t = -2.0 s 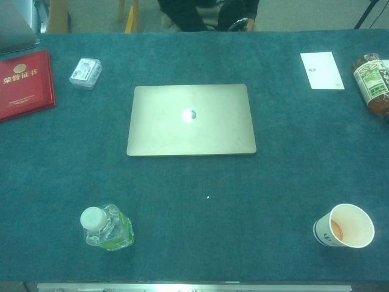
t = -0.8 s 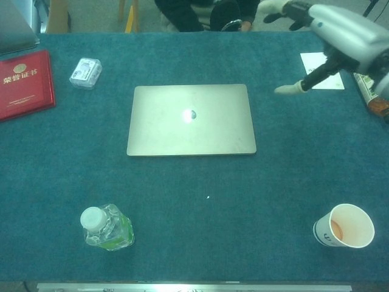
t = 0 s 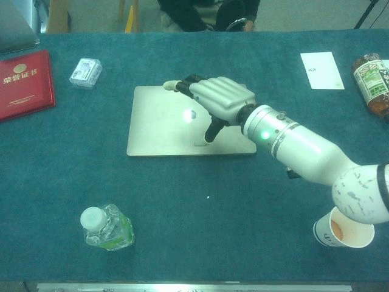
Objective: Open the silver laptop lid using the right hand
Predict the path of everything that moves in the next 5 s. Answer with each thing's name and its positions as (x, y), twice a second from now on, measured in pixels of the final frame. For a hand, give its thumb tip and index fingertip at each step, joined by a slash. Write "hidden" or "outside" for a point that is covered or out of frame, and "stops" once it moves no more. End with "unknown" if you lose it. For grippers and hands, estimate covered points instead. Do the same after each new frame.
silver laptop: (191, 120) (191, 120) (191, 120) (191, 120) (190, 117) (187, 113) (186, 110) stops
left robot hand: outside outside outside outside outside outside outside outside (4, 136)/(14, 114) (30, 142)/(58, 116) (60, 148)/(87, 118)
right robot hand: (196, 144)/(165, 86) (190, 157)/(156, 104) (190, 159)/(157, 109) (190, 159)/(157, 111) (184, 153)/(155, 109) (179, 139)/(150, 97) (178, 124)/(147, 80) (175, 115)/(143, 69) (174, 110)/(142, 62) (174, 106)/(142, 58) (174, 104)/(142, 56)

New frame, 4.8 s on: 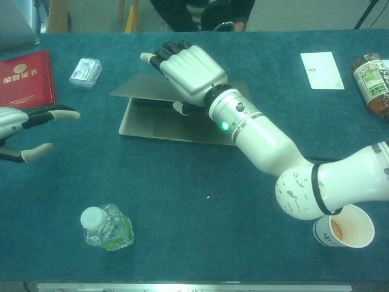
silver laptop: (185, 109) (184, 109) (184, 109) (184, 109) (183, 109) (183, 108) (183, 101) (185, 89) (187, 78) (189, 74) (190, 72)
left robot hand: (50, 147)/(78, 116) (74, 150)/(100, 122) (96, 154)/(120, 127) (112, 155)/(135, 130) (118, 156)/(139, 132) (119, 158)/(139, 133) stops
right robot hand: (174, 105)/(142, 57) (173, 104)/(141, 56) (172, 104)/(140, 56) (171, 105)/(139, 57) (171, 104)/(139, 55) (175, 93)/(144, 43) (188, 71)/(161, 16) (207, 43)/(182, 4) (227, 19)/(205, 0) (245, 7)/(226, 0) (260, 1)/(241, 0)

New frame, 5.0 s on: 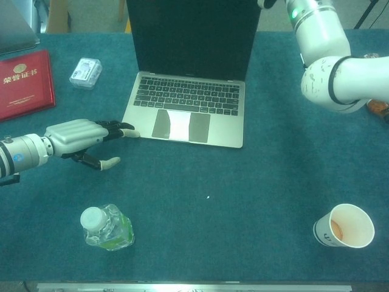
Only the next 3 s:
left robot hand: (119, 159)/(139, 134) (107, 146)/(126, 119) (83, 129)/(103, 99) (27, 104)/(48, 68) outside outside outside
right robot hand: (260, 1)/(241, 0) (253, 7)/(237, 0) (264, 9)/(250, 0) (325, 1)/(316, 0) outside outside outside

